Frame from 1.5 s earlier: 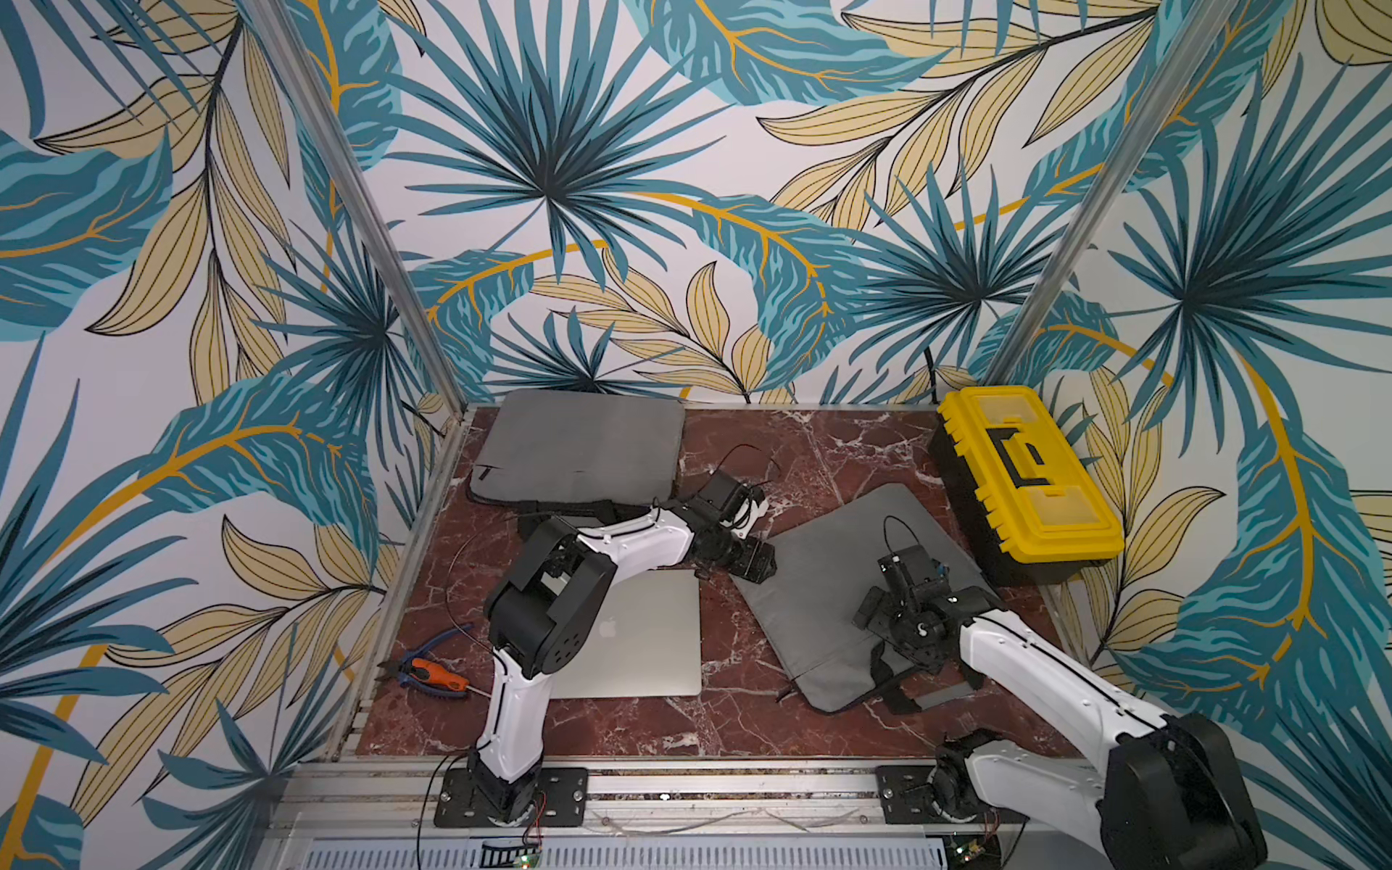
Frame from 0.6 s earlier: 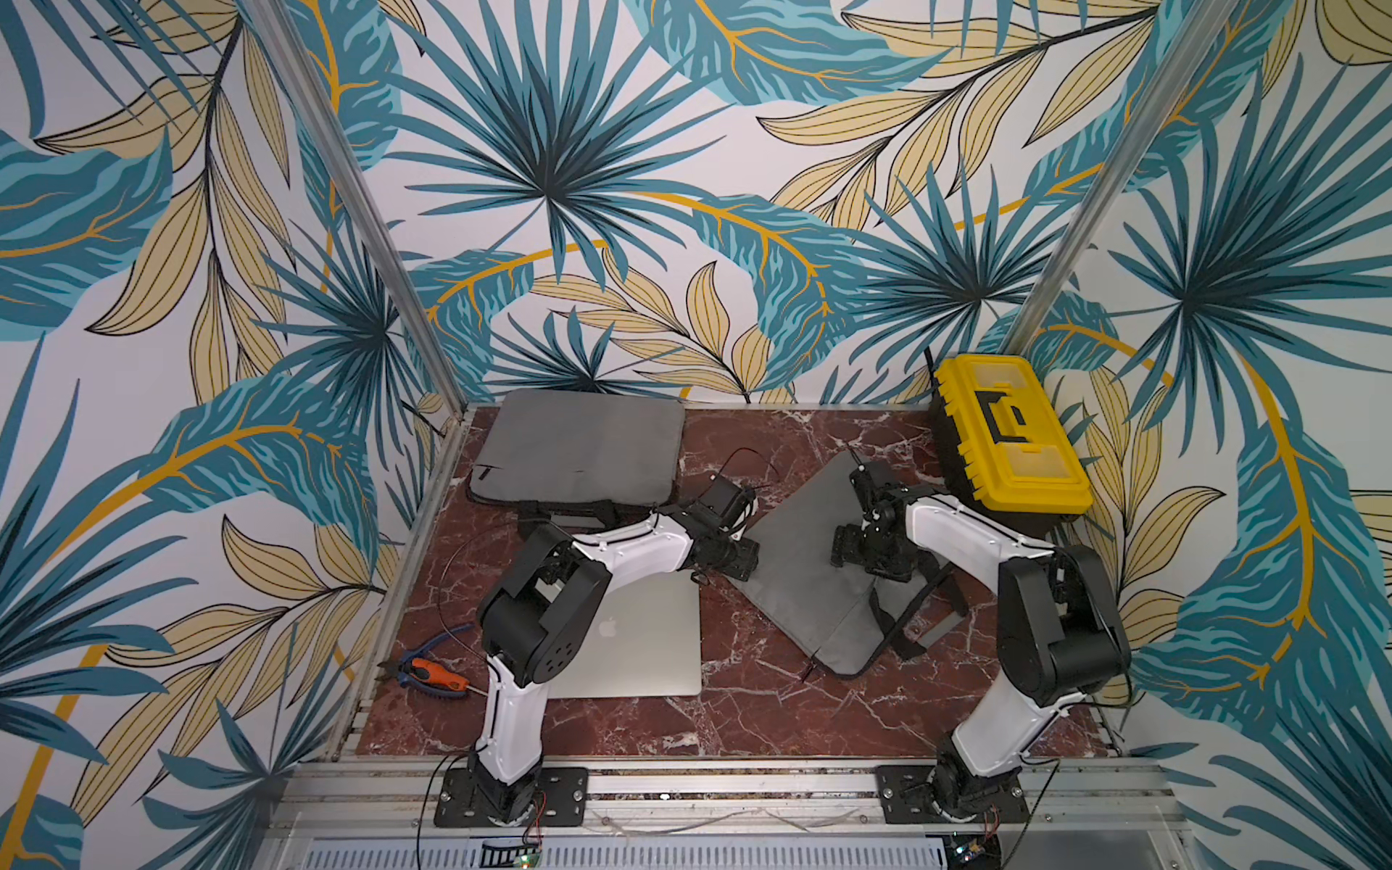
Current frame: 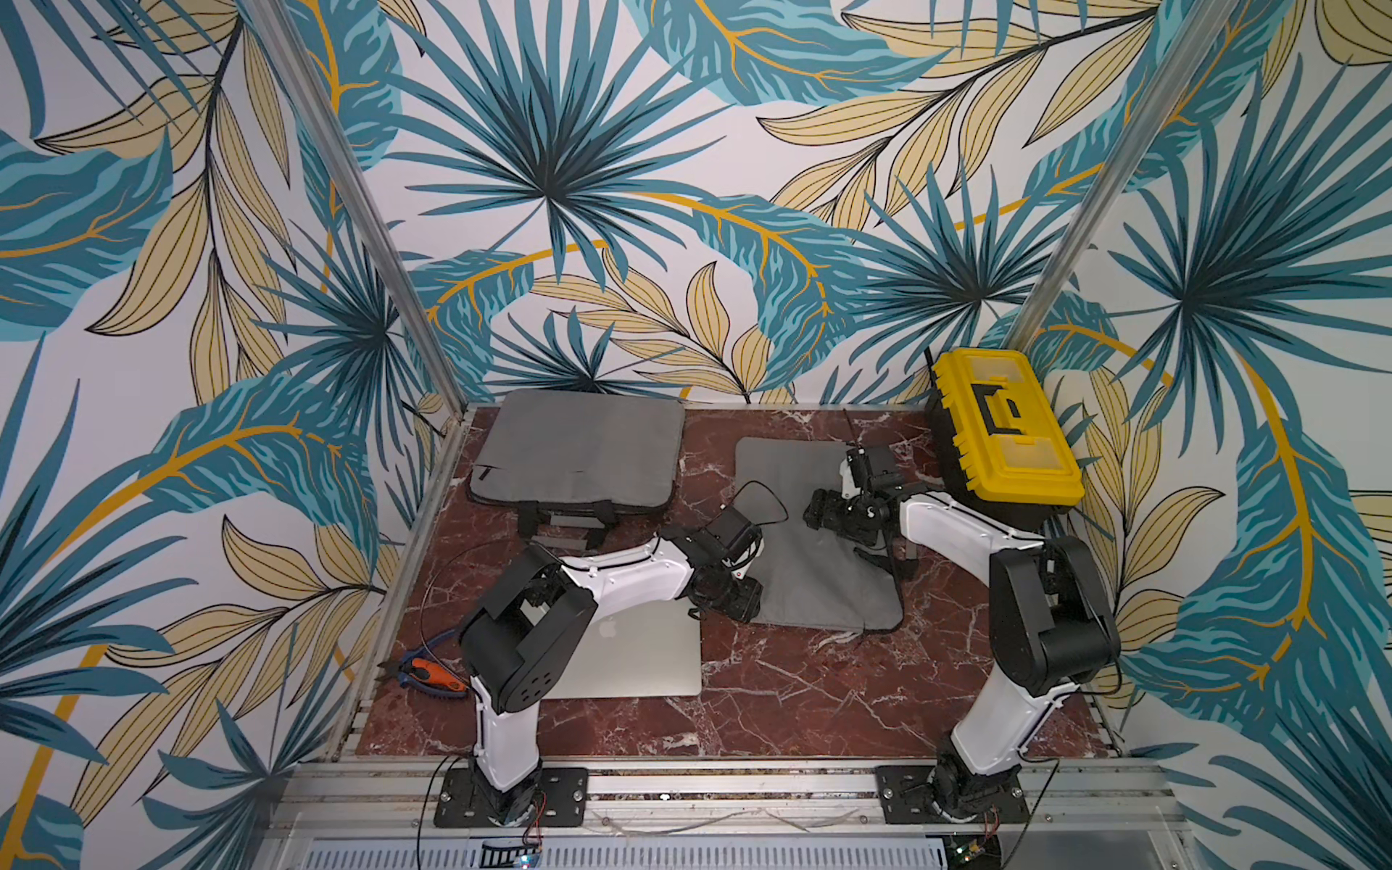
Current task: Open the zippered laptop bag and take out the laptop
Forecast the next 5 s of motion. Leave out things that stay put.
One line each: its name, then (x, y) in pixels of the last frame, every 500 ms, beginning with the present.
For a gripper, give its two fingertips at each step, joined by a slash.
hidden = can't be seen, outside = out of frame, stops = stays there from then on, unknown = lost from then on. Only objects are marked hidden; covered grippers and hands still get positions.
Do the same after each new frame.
robot's left gripper: (735, 604)/(760, 614) (735, 573)/(772, 580) (731, 571)/(766, 575) (727, 577)/(756, 579) (724, 584)/(749, 585) (725, 587)/(739, 587) (723, 586)/(724, 586) (702, 578)/(703, 578) (727, 584)/(747, 585) (727, 606)/(754, 607) (736, 624)/(745, 625)
robot's right gripper: (803, 517)/(839, 529) (833, 526)/(878, 538) (866, 629)/(910, 650) (846, 647)/(880, 663) (842, 648)/(869, 659) (846, 646)/(854, 650) (866, 654)/(866, 654) (887, 656)/(888, 656) stops

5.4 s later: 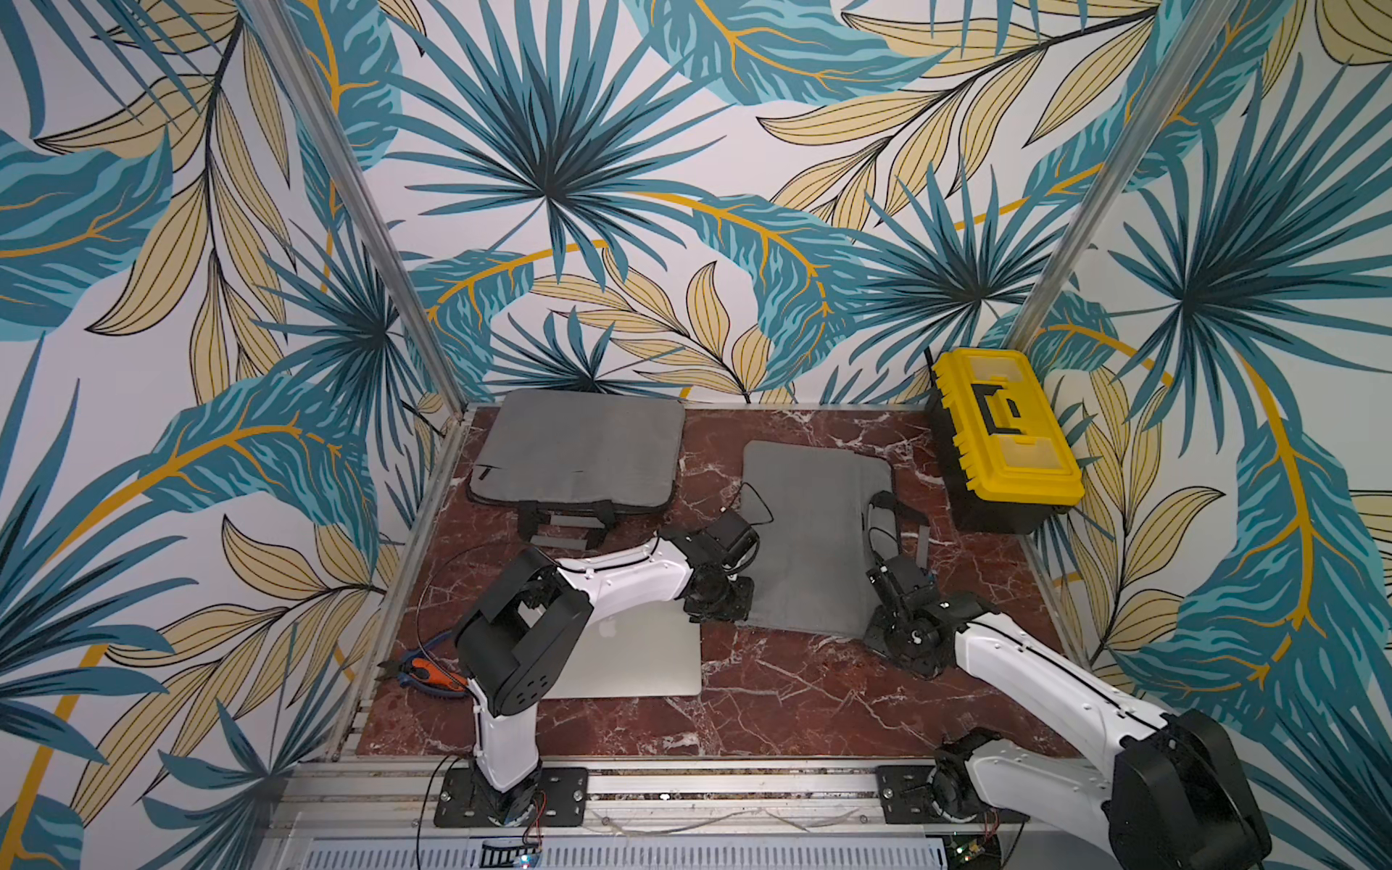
grey zippered laptop bag: (816, 539) (811, 529) (800, 507) (796, 492) stops
robot's left gripper: (735, 615)/(737, 615) (718, 586)/(720, 586) (696, 528)/(697, 529) (684, 491)/(696, 493) (691, 503)/(721, 496) (738, 558)/(768, 544) (754, 566)/(776, 553) (767, 565)/(776, 559) (776, 565)/(777, 565) stops
robot's right gripper: (886, 648)/(887, 649) (890, 639)/(890, 640) (842, 621)/(842, 621) (804, 599)/(804, 599) (799, 586)/(799, 586) (797, 586)/(798, 587) (788, 584)/(789, 585) (782, 580)/(783, 580) (804, 590)/(804, 590) (828, 582)/(829, 582) (850, 569)/(851, 569)

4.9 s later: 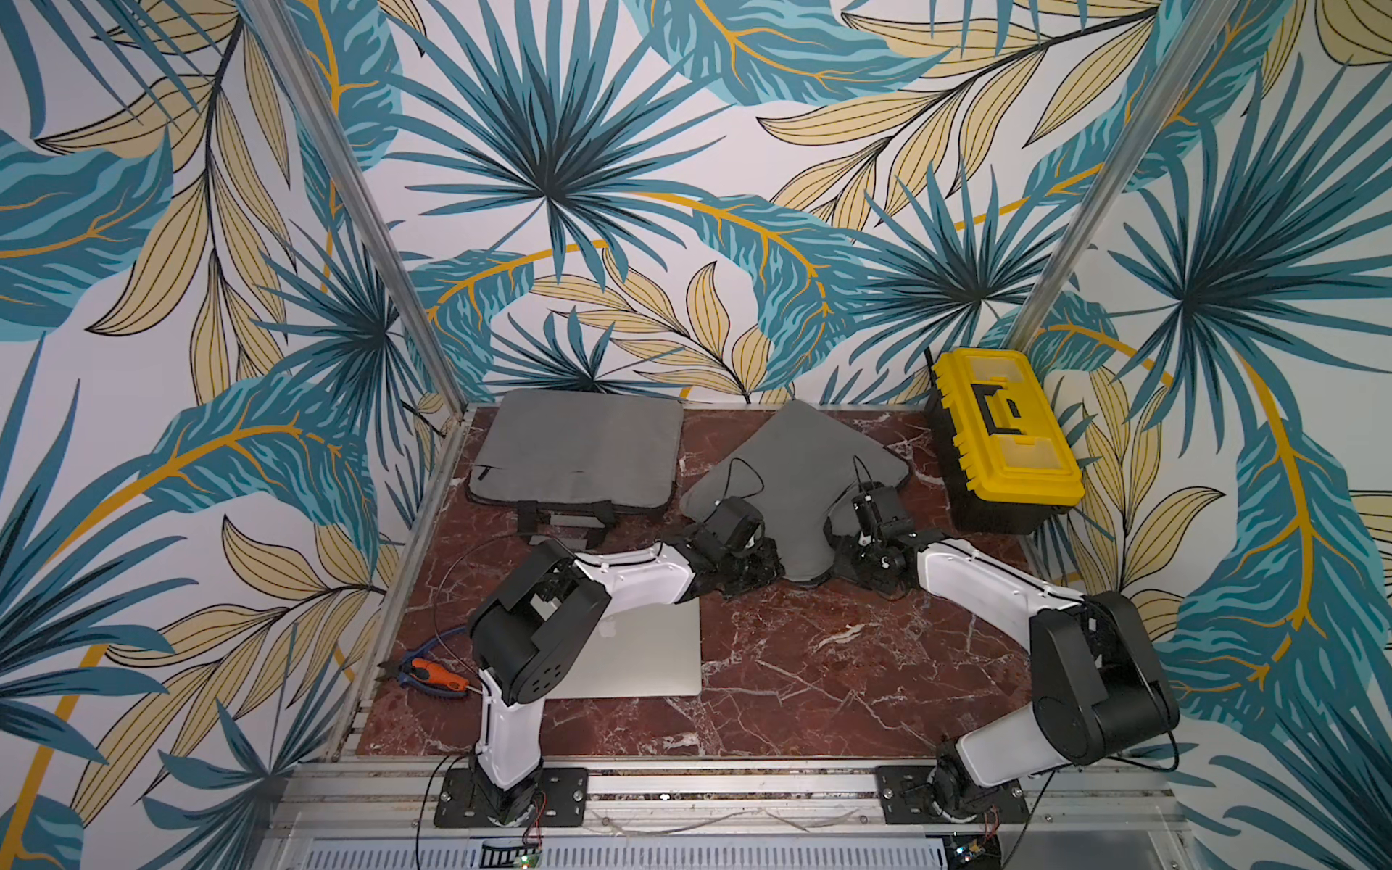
grey zippered laptop bag: (796, 492) (813, 507) (815, 514) (817, 521) (820, 522) (826, 520) (829, 520) (829, 520) (830, 517) stops
robot's left gripper: (781, 571)/(782, 570) (770, 578)/(772, 577) (742, 571)/(744, 571) (721, 553)/(723, 553) (716, 529)/(717, 529) (710, 508)/(727, 506) (689, 535)/(723, 526) (729, 575)/(780, 567) (762, 575)/(810, 570) (754, 553)/(795, 549) (736, 538)/(777, 538)
robot's right gripper: (847, 571)/(848, 571) (877, 569)/(877, 570) (890, 581)/(891, 582) (910, 597)/(911, 597) (921, 610)/(921, 610) (903, 625)/(904, 625) (897, 625)/(898, 625) (896, 627)/(896, 627) (892, 628)/(892, 628) (859, 631)/(860, 632) (825, 618)/(826, 618)

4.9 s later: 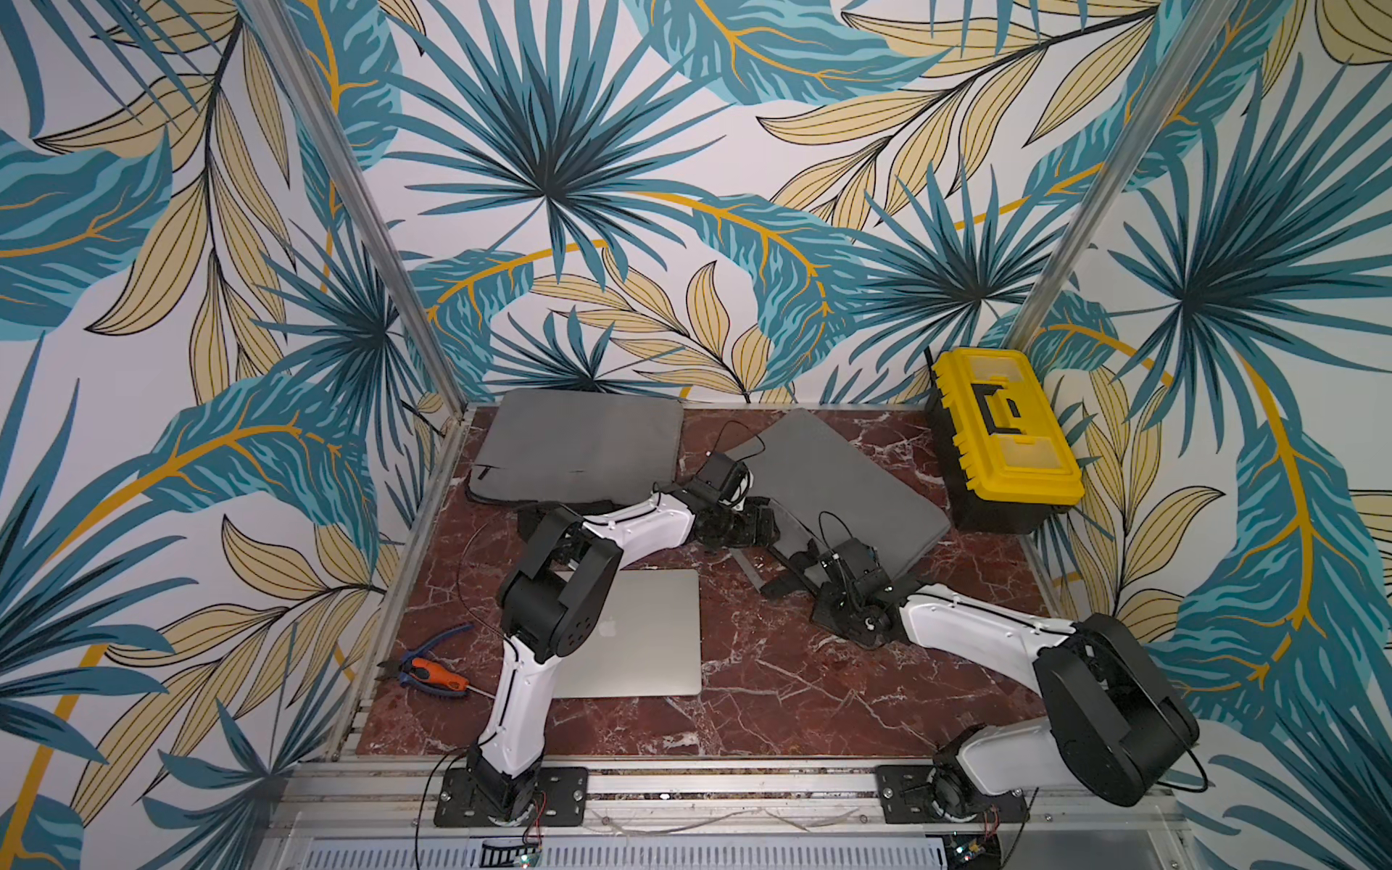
robot's left gripper: (741, 539)/(781, 538) (715, 549)/(756, 546) (719, 560)/(759, 554) (744, 577)/(780, 569) (765, 583)/(800, 575) (770, 585)/(801, 577) (779, 581)/(803, 572) (793, 578)/(799, 575) stops
robot's right gripper: (826, 618)/(827, 618) (823, 618)/(824, 618) (804, 613)/(804, 614) (801, 613)/(801, 613) (801, 613)/(802, 613) (801, 613)/(801, 614) (797, 607)/(797, 608) (795, 606)/(796, 606) (818, 614)/(819, 614) (846, 618)/(847, 618) (863, 611)/(863, 612)

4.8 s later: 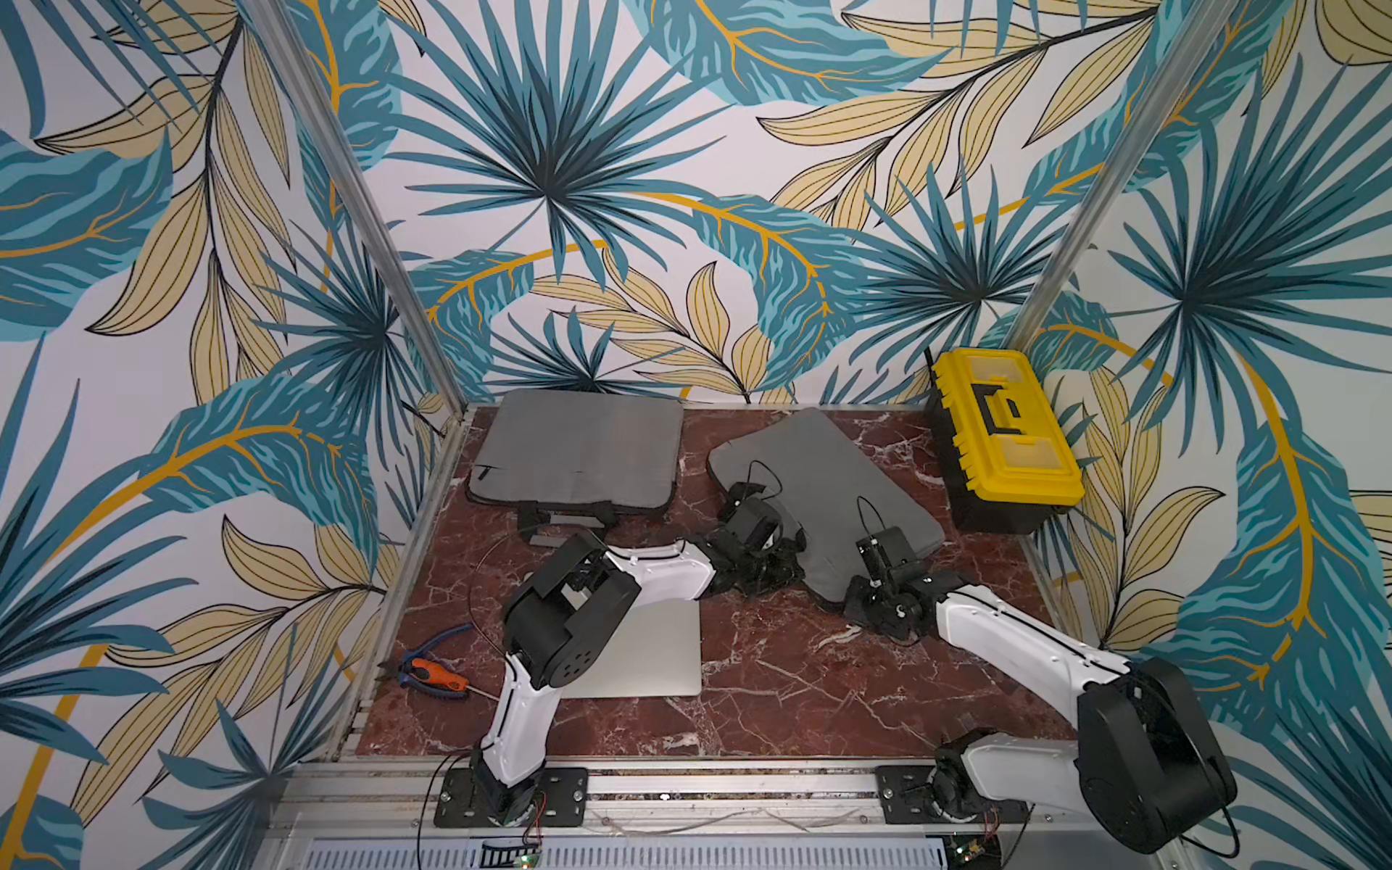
robot's left gripper: (800, 574)/(801, 573) (792, 573)/(802, 569) (753, 542)/(779, 534) (681, 550)/(728, 528) (667, 555)/(713, 530) (663, 559)/(709, 533) (664, 560)/(709, 533) (671, 564)/(716, 538) (725, 543)/(763, 519) (764, 541)/(784, 526) (772, 533)/(785, 521)
robot's right gripper: (858, 613)/(859, 614) (865, 609)/(877, 613) (841, 561)/(885, 572) (783, 536)/(831, 527) (771, 553)/(817, 533) (776, 552)/(817, 533) (792, 546)/(808, 539) (816, 508)/(819, 507) (815, 492)/(818, 492) stops

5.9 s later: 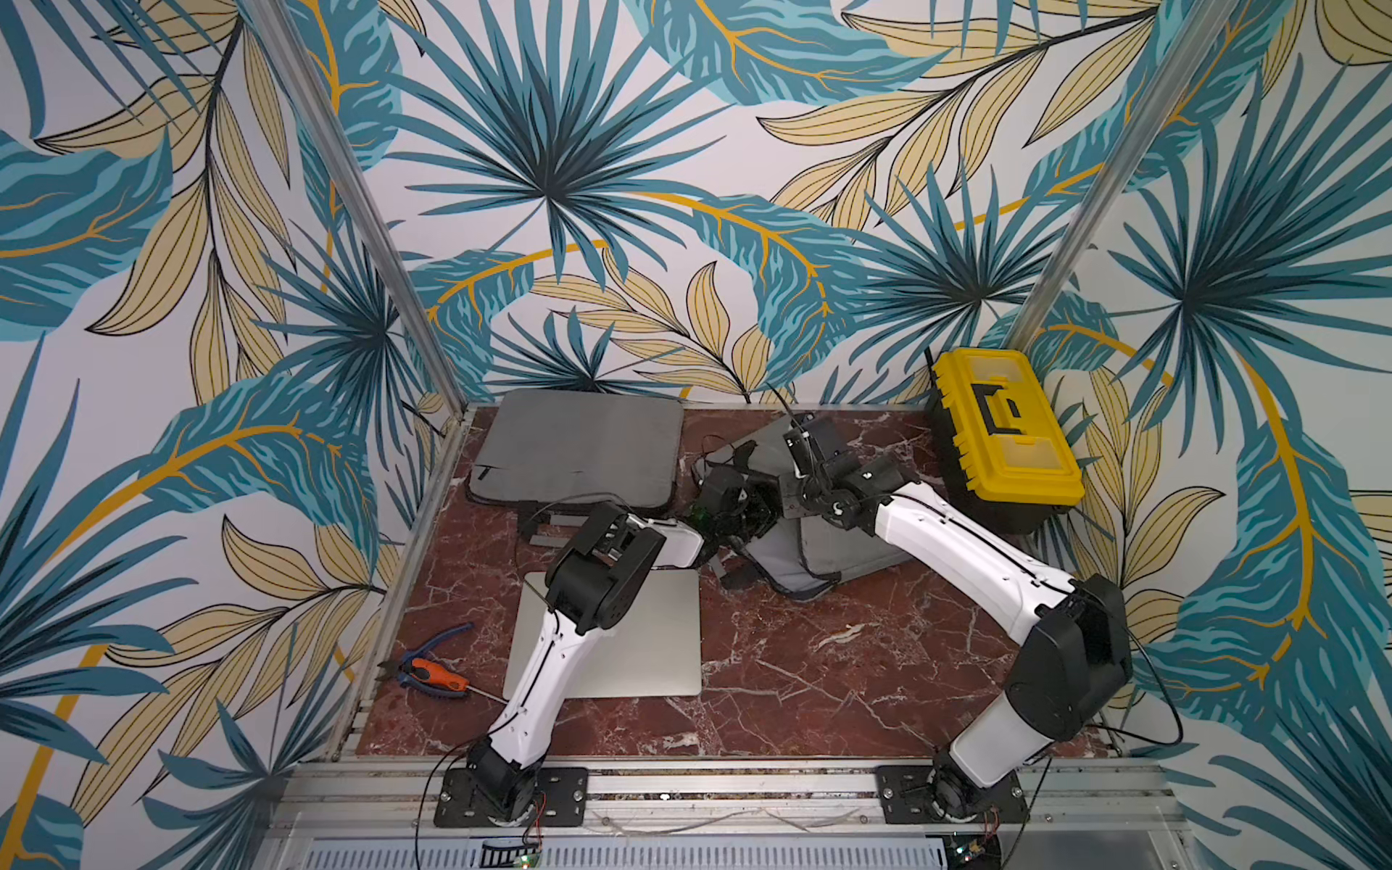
grey zippered laptop bag: (818, 502) (821, 504) (822, 506) (827, 507) (829, 507) (820, 496) (804, 481) stops
silver laptop: (818, 507) (819, 507) (820, 507) (809, 511) (770, 515) (711, 518) (684, 525) (663, 537) (656, 552) (661, 566) (666, 574)
robot's left gripper: (786, 513)/(796, 501) (795, 505)/(801, 498) (798, 496)/(802, 492) (780, 507)/(783, 504) (742, 518)/(746, 514) (684, 523)/(687, 519) (658, 527)/(661, 523) (635, 544)/(638, 539) (628, 558)/(631, 553) (633, 569)/(636, 564) (640, 578)/(644, 573)
robot's right gripper: (794, 490)/(797, 490) (791, 493)/(794, 493) (792, 497)/(795, 496) (797, 494)/(800, 494) (797, 493)/(800, 492) (800, 483)/(803, 483) (790, 477)/(792, 476) (787, 483)/(790, 481) (782, 489)/(807, 481) (804, 509)/(829, 513) (813, 582)/(823, 585)

